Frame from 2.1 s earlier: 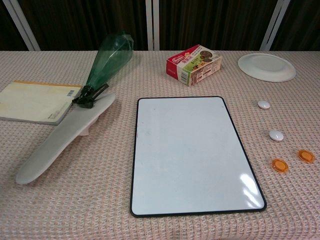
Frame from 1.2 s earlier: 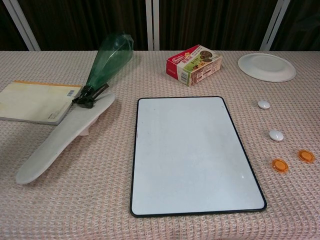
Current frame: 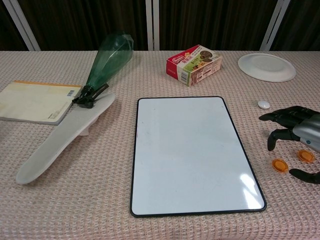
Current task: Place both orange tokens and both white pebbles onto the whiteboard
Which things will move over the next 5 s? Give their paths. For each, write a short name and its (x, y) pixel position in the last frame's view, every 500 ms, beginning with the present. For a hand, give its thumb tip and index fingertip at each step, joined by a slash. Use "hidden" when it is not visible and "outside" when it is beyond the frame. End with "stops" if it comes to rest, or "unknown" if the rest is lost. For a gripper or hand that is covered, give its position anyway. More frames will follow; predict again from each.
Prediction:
orange token: (280, 166) (280, 166) (275, 156) (255, 145) (202, 151) (190, 157) stops
orange token: (306, 156) (306, 156) (306, 156) (306, 156) hidden hidden (306, 156) (306, 156) (306, 156) (306, 156) (295, 154)
robot hand: (290, 172)/(270, 149) (287, 174)/(271, 155) (279, 165)/(267, 148) (259, 153)/(248, 137) (208, 159)/(195, 144) (204, 162)/(187, 146) (243, 149)/(223, 129) (309, 151)/(291, 130) (319, 164)/(304, 144) (314, 164)/(299, 146) (302, 162)/(290, 146)

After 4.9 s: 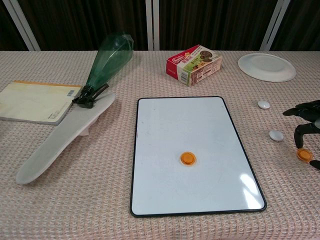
orange token: (305, 155) (258, 151) (211, 154) (208, 157) (205, 158) (202, 158) stops
robot hand: (311, 163)/(299, 146) (266, 158)/(253, 143) (219, 160)/(206, 146) (215, 163)/(202, 149) (211, 164)/(199, 151) (209, 164)/(196, 151) (210, 164)/(196, 152) (211, 167)/(188, 145) (252, 149)/(227, 122) (296, 142)/(275, 118) (291, 145)/(275, 124)

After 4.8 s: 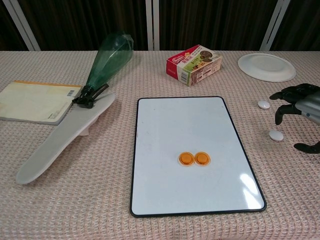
white pebble: (276, 135) (276, 135) (274, 134) (237, 115) (196, 122) (184, 126) (183, 129) stops
robot hand: (295, 145)/(278, 124) (284, 143)/(271, 126) (278, 141)/(269, 127) (242, 123)/(232, 109) (201, 129)/(191, 117) (189, 133)/(179, 121) (187, 135)/(178, 124) (190, 132)/(174, 115) (211, 119)/(191, 96) (265, 94)/(248, 73) (273, 106)/(260, 90)

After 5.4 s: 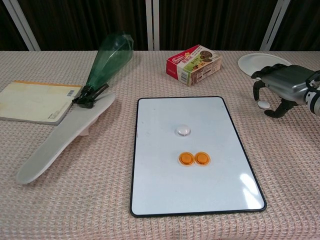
white pebble: (263, 104) (263, 104) (255, 104) (236, 112) (212, 126) (203, 129) (198, 129) (196, 129) stops
robot hand: (266, 112)/(257, 99) (266, 110)/(260, 99) (259, 110)/(252, 98) (241, 118)/(232, 106) (217, 132)/(208, 121) (207, 135)/(198, 124) (202, 135)/(193, 124) (200, 135)/(191, 124) (198, 135)/(190, 125) (198, 135)/(190, 125) (200, 137)/(188, 124)

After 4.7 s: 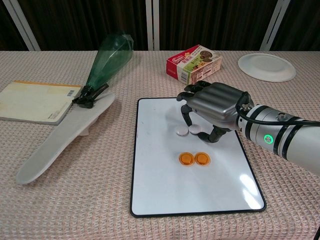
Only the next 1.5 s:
robot hand: (199, 135)/(190, 125) (201, 138)/(187, 124) (219, 124)/(197, 94) (246, 102)/(215, 50)

